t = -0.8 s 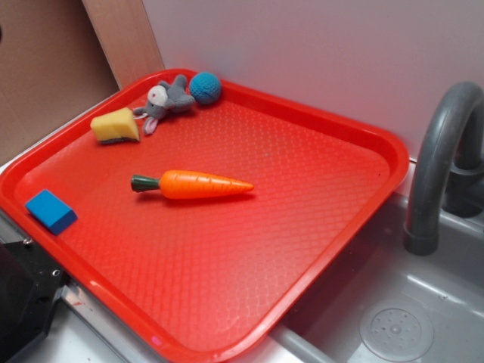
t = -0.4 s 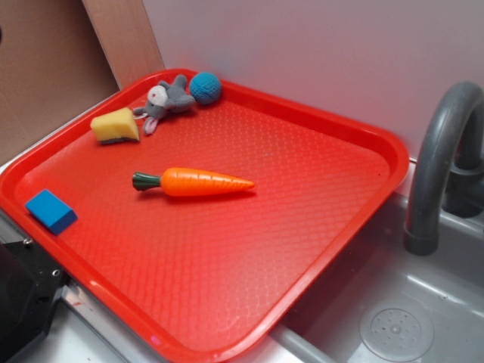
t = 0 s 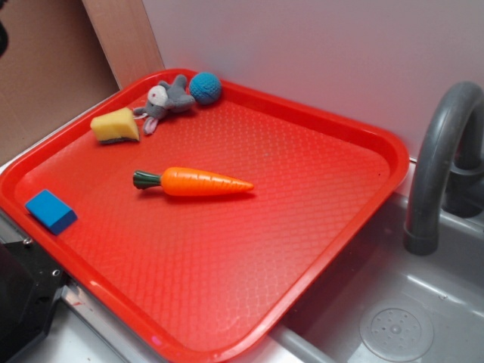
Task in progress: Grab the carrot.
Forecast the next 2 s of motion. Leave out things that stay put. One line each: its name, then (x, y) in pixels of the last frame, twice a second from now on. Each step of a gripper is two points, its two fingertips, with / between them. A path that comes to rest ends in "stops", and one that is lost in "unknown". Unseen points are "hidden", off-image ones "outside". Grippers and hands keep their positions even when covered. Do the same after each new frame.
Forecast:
orange toy carrot: (193, 182) (193, 180) (193, 181) (193, 180) (193, 172)
robot's right gripper: outside (57, 16)/(79, 34) (101, 95)/(119, 129) (172, 148)/(173, 190) (189, 171)/(184, 201)

